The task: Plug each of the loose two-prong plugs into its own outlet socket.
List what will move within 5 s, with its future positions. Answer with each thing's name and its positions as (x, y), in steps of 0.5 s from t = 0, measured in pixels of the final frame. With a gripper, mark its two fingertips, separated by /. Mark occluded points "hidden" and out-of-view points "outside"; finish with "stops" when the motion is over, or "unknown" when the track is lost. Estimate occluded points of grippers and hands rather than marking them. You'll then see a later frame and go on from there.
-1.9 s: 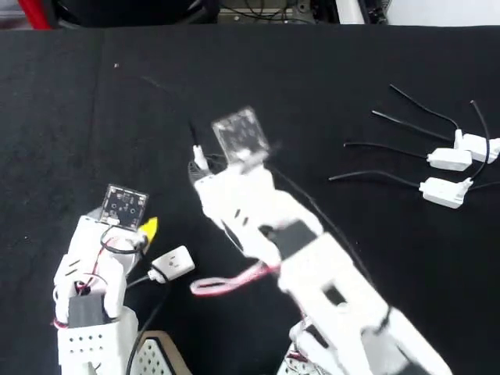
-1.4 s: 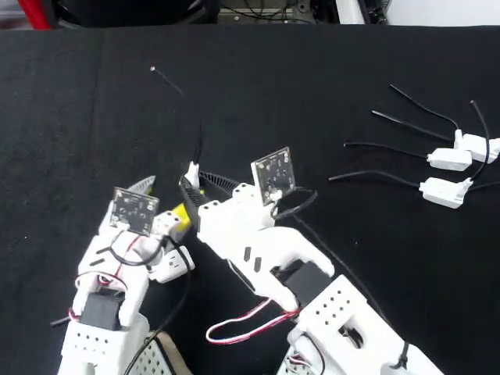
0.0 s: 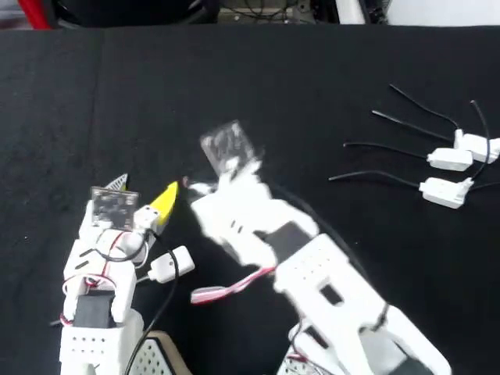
white outlet socket with black cord: (172, 264) hidden hidden hidden hidden (170, 262) hidden (190, 216) hidden (187, 216) (186, 216)
left gripper: (127, 174)/(177, 182) (132, 216)/(165, 246) (141, 252)/(160, 297) (157, 258)/(177, 297) (161, 257)/(179, 290) (163, 244)/(177, 267) (171, 210)/(181, 227) (185, 210)/(200, 233) (187, 219)/(203, 252) (186, 205)/(200, 229) (183, 204)/(194, 223)
right gripper: (192, 195)/(209, 185) (266, 179)/(282, 173) (326, 163)/(341, 160) (330, 151)/(345, 149) stops

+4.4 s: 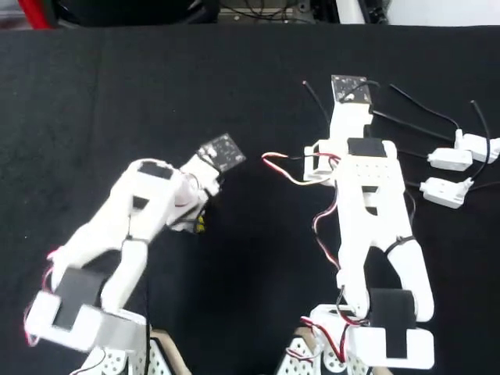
white outlet socket with black cord: (187, 216) (186, 216) hidden hidden (187, 227) (190, 221) (185, 210) stops
left gripper: (186, 205)/(202, 230) (186, 205)/(196, 224) (173, 200)/(184, 218) (180, 216)/(191, 234) (182, 218)/(195, 241) (173, 213)/(186, 237) (166, 203)/(179, 226) (132, 210)/(149, 231) (99, 213)/(123, 225) (87, 213)/(115, 220) (87, 213)/(115, 220)
right gripper: (330, 150)/(345, 148) (330, 151)/(345, 149) (330, 151)/(345, 149) (330, 151)/(345, 149) (323, 145)/(337, 142) (322, 149)/(337, 147) (321, 151)/(335, 148) (264, 171)/(278, 165) (212, 187)/(226, 180) (194, 193)/(207, 186) (190, 197)/(202, 189)

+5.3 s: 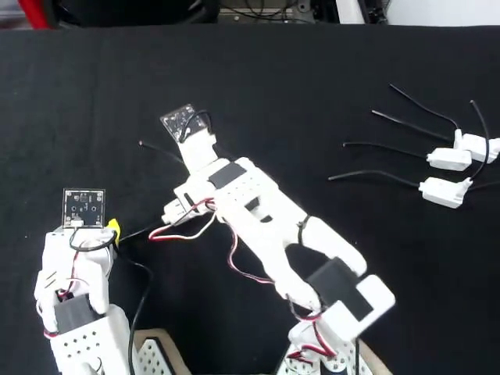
white outlet socket with black cord: (184, 208) (215, 215) (297, 216) (378, 218) (395, 218) (394, 214) (387, 212) (378, 210) stops
left gripper: (87, 213)/(115, 220) (87, 213)/(115, 220) (87, 213)/(115, 220) (87, 213)/(115, 220) (99, 210)/(127, 218) (107, 218)/(121, 222) stops
right gripper: (187, 198)/(199, 191) (215, 202)/(227, 195) (298, 201)/(311, 200) (382, 199)/(395, 205) (396, 196)/(418, 206) (359, 207)/(387, 205) (340, 214)/(364, 210) (328, 220)/(346, 216) (328, 230)/(341, 228) stops

